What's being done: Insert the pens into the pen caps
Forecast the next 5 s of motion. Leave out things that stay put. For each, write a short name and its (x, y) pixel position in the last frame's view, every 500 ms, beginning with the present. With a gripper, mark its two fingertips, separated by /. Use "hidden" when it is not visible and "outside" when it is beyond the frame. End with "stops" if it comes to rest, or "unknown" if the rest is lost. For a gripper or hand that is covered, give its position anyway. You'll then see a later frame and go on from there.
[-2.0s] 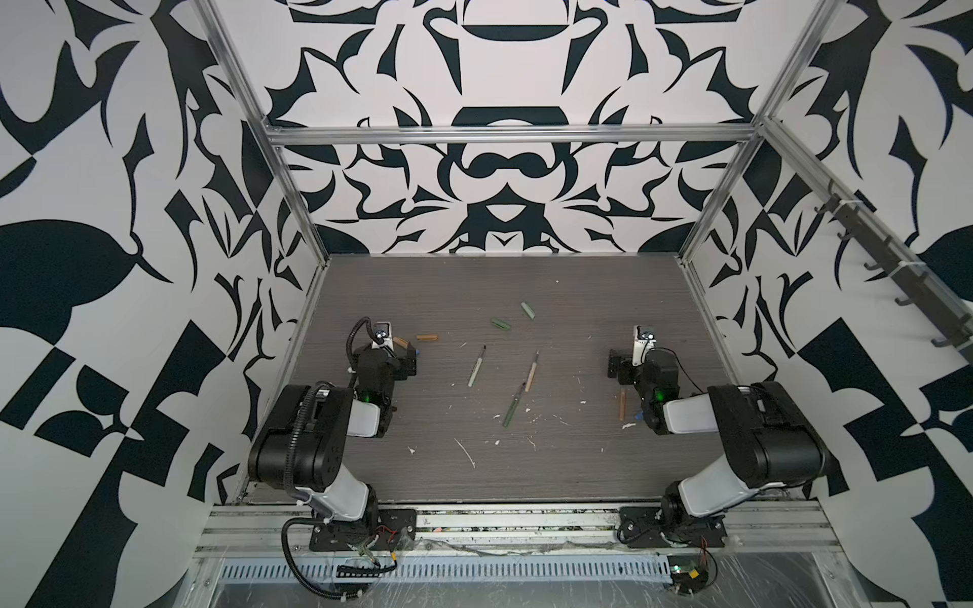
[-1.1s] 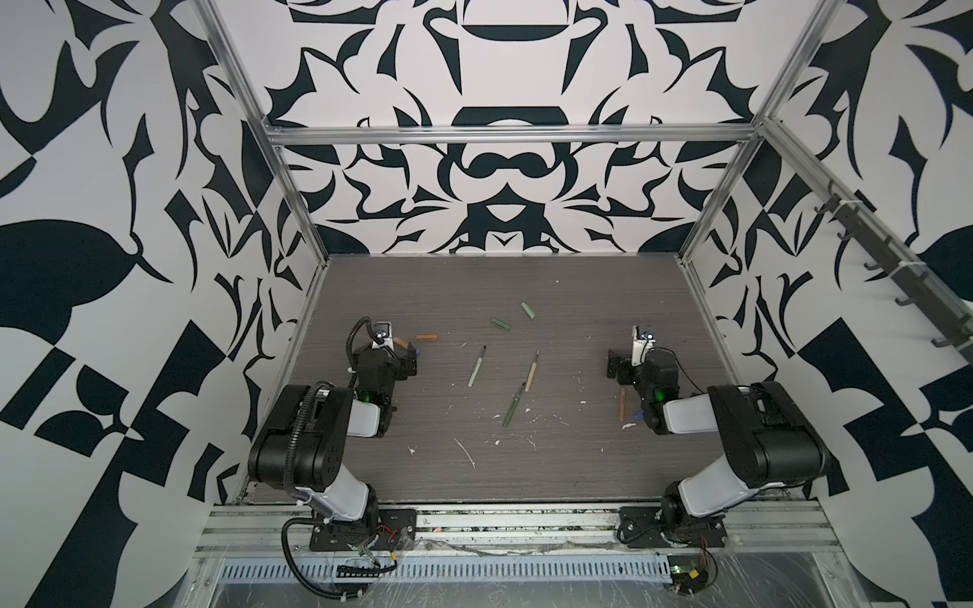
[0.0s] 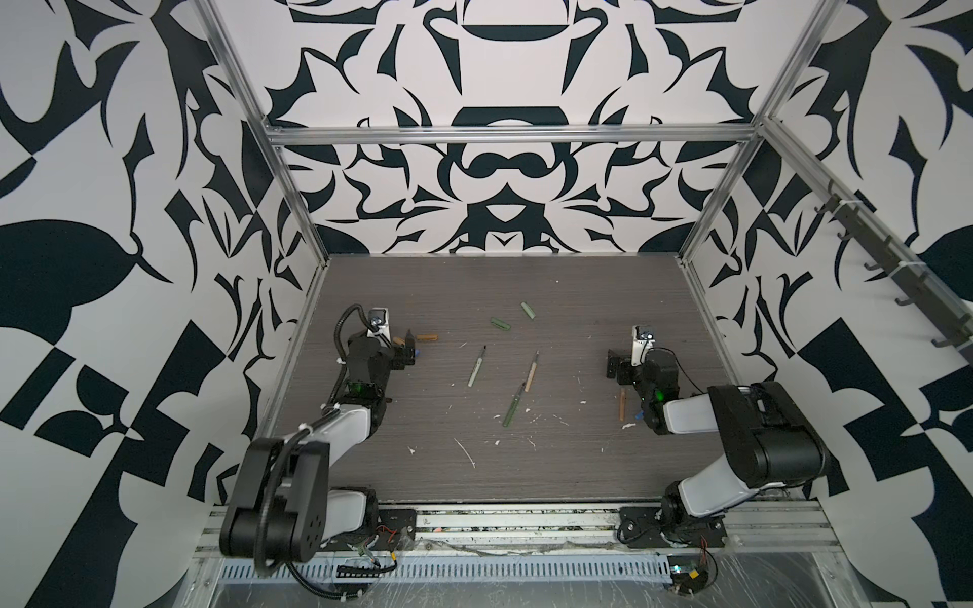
robot's left gripper: (369, 331)/(407, 331) (341, 323)/(376, 301) (384, 380)/(405, 360) (412, 386)/(433, 371) (440, 392)/(465, 386) (420, 395)/(449, 388) (431, 405)/(456, 399) (478, 415)/(497, 418) (502, 410)/(513, 415) stops
robot's right gripper: (611, 351)/(647, 351) (654, 287)/(680, 300) (618, 352)/(630, 356) (613, 374)/(620, 376) (586, 378)/(592, 379) (566, 361)/(574, 362) (557, 361)/(564, 361) (557, 362)/(565, 363) (574, 382)/(582, 382) (583, 386)/(589, 386) (586, 387)/(593, 388)

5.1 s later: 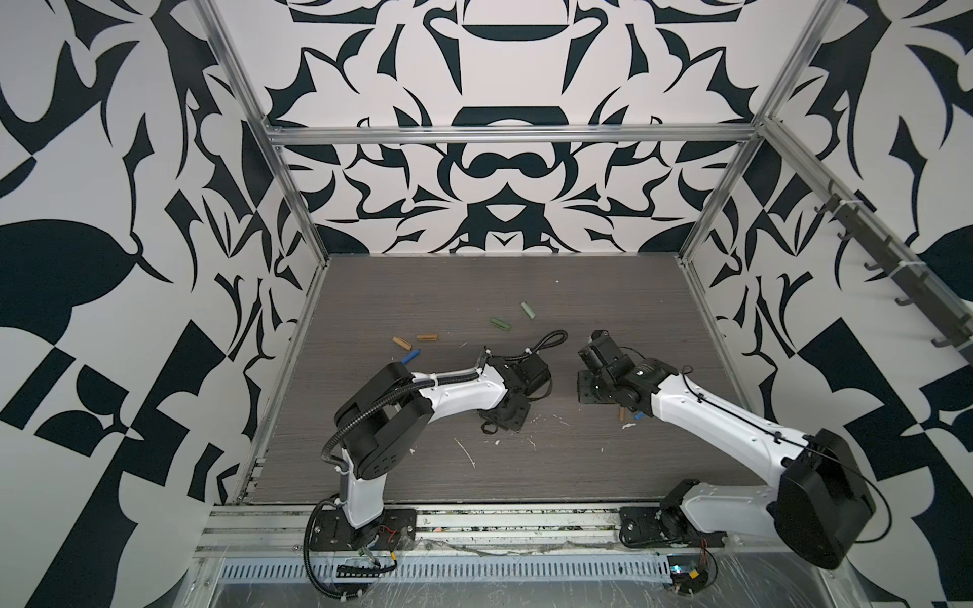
dark green pen: hidden (508, 380) (507, 380) (506, 380) (505, 380) (497, 374) (489, 370) (481, 373) stops
robot's left gripper: (502, 418)/(505, 419) (502, 399)/(505, 400) (508, 398)/(511, 399) (511, 399)/(514, 401) (507, 388)/(520, 397) (511, 392)/(514, 394) (483, 379)/(486, 380) (461, 381)/(465, 382) (472, 388)/(476, 390) stops
robot's right gripper: (586, 387)/(592, 387) (557, 372)/(567, 372) (516, 372)/(525, 369) (512, 369)/(514, 368) (509, 371)/(510, 370) (504, 370)/(506, 370) (513, 350)/(523, 347) (511, 319)/(526, 318) (495, 311)/(508, 309) (495, 322)/(508, 319) (501, 336)/(513, 332)

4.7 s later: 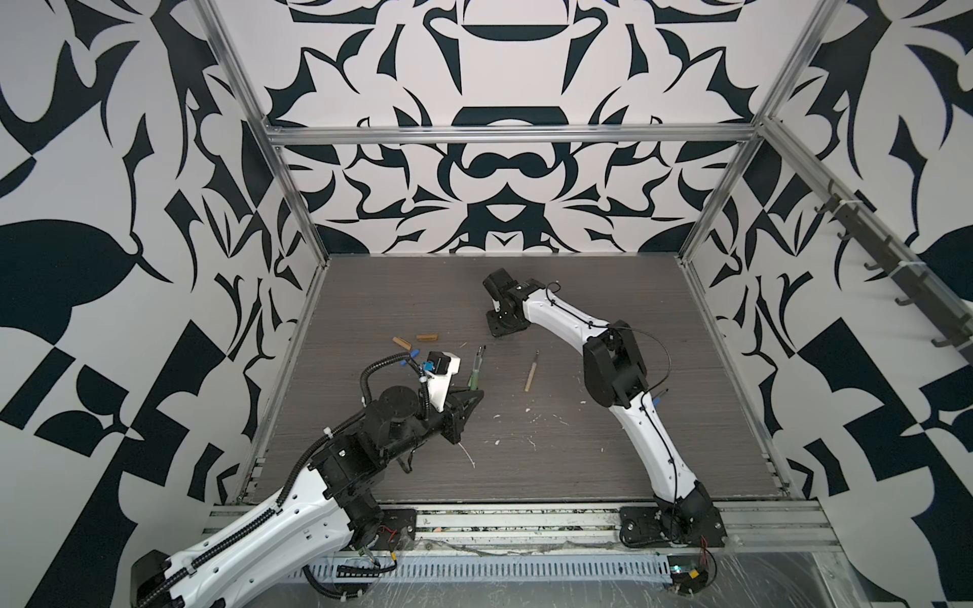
dark green pen cap: hidden hidden (505, 330) (502, 331) (501, 331) (500, 331) (501, 336) (505, 342) (517, 356) stops
robot's right gripper: (495, 330)/(509, 326) (501, 334)/(511, 330) (507, 324)/(514, 323) (503, 328)/(510, 328) (502, 318)/(508, 318) (498, 326)/(505, 326) (495, 328)/(501, 328) (500, 337)/(505, 336) (510, 353)/(520, 351) stops

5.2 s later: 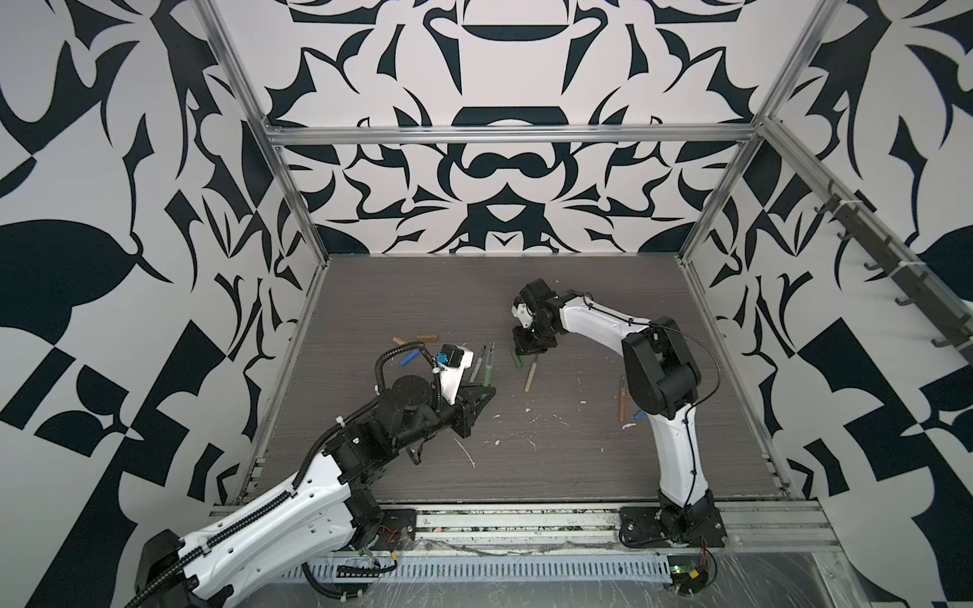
dark green pen: (488, 371) (488, 371) (488, 371) (487, 371) (486, 371) (484, 372) (487, 371) (497, 369) (507, 366) stops
dark green pen cap: (517, 360) (515, 360) (514, 362) (513, 361) (512, 360) (516, 360) (525, 352) (537, 333) (549, 313) (530, 324) (526, 327)
robot's left gripper: (490, 387)/(493, 389) (490, 387)/(493, 389) (489, 387)/(493, 389) (489, 388)/(492, 390) (488, 388)/(491, 390) (487, 387)/(490, 389) (486, 387)/(489, 389) (498, 381)/(501, 383) (511, 376)/(513, 379) stops
robot's right gripper: (517, 353)/(522, 352) (515, 355)/(520, 354) (515, 355)/(517, 354) (512, 355)/(516, 354) (510, 355)/(514, 354) (508, 356)/(514, 355) (511, 359)/(514, 358) (535, 335)/(538, 334) (551, 307)/(554, 306) (530, 319)/(531, 318) (527, 322)/(529, 320)

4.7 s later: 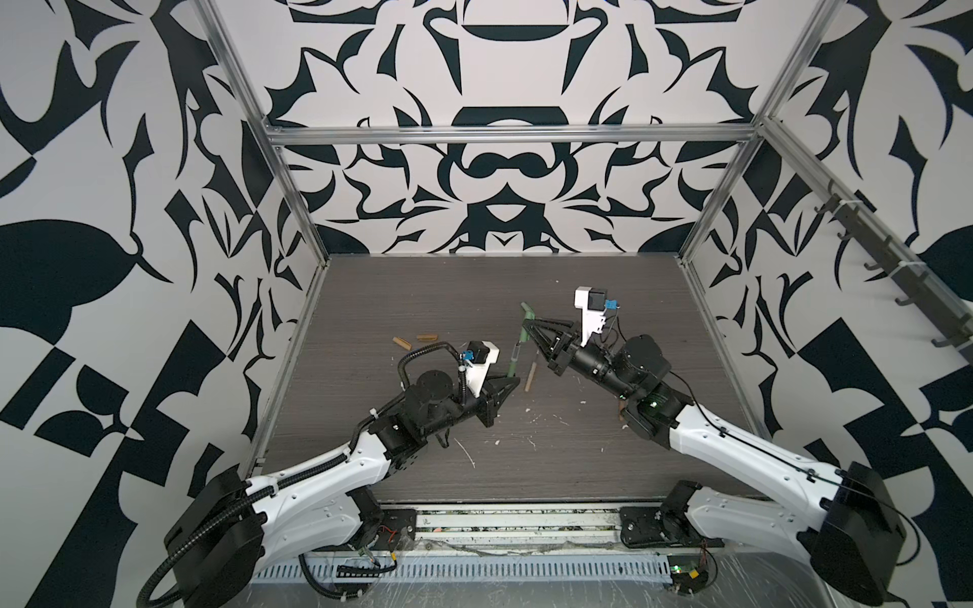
dark green pen: (514, 363) (514, 362) (514, 361) (515, 358) (515, 356) (517, 351) (518, 346) stops
robot's left gripper: (515, 375)/(518, 377) (516, 376)/(519, 379) (516, 376)/(519, 379) (517, 374)/(519, 377) (519, 370)/(522, 372) (518, 366)/(521, 368) (520, 357)/(523, 359) stops
robot's right gripper: (527, 322)/(529, 320) (526, 322)/(528, 320) (524, 324)/(526, 323) (523, 327)/(525, 325) (521, 328)/(523, 326) (518, 333)/(520, 331) (518, 347)/(523, 342) (523, 360)/(531, 353) (533, 340)/(541, 332) (514, 319)/(522, 309) (512, 318)/(514, 316)

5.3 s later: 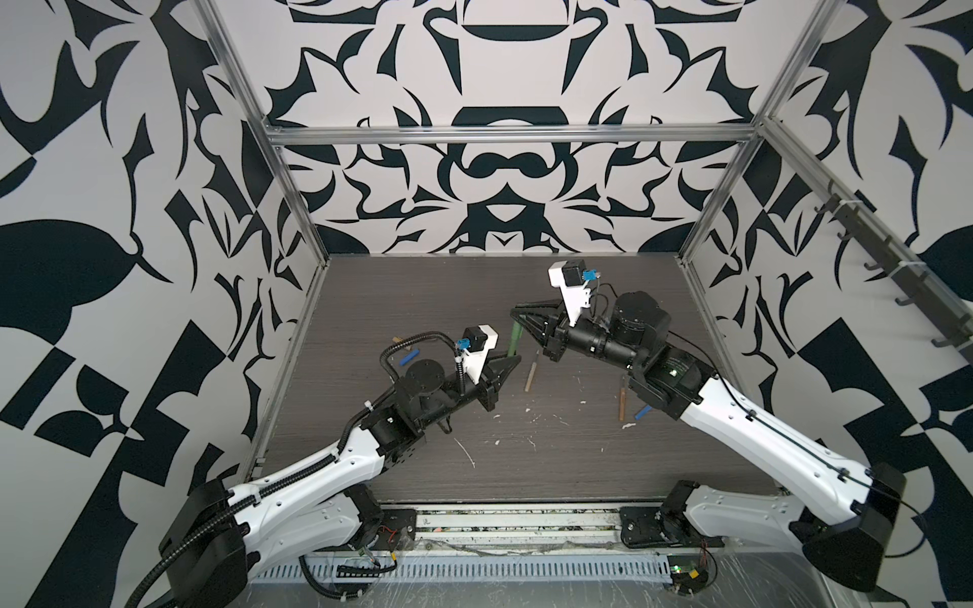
dark green pen: (514, 340) (518, 328) (521, 326) (519, 325) (514, 325) (498, 324) (474, 322) (465, 301) hidden hidden hidden
dark green pen cap: (517, 325) (523, 313) (527, 312) (523, 312) (518, 312) (501, 305) (476, 304) (468, 286) hidden hidden hidden
robot's left gripper: (515, 350)/(518, 353) (520, 336)/(523, 339) (520, 332)/(523, 335) (517, 328)/(521, 331) (514, 333)/(517, 335) (502, 336)/(505, 338) (477, 334)/(480, 336) (467, 322)/(471, 322) (466, 330)/(469, 330) (460, 330)/(468, 330) (452, 323)/(467, 325)
robot's right gripper: (512, 314)/(514, 311) (516, 302)/(519, 299) (519, 303)/(522, 301) (516, 301)/(518, 299) (515, 302)/(517, 300) (513, 297)/(522, 290) (544, 334)/(553, 329) (571, 355)/(579, 355) (602, 358)/(611, 360) stops

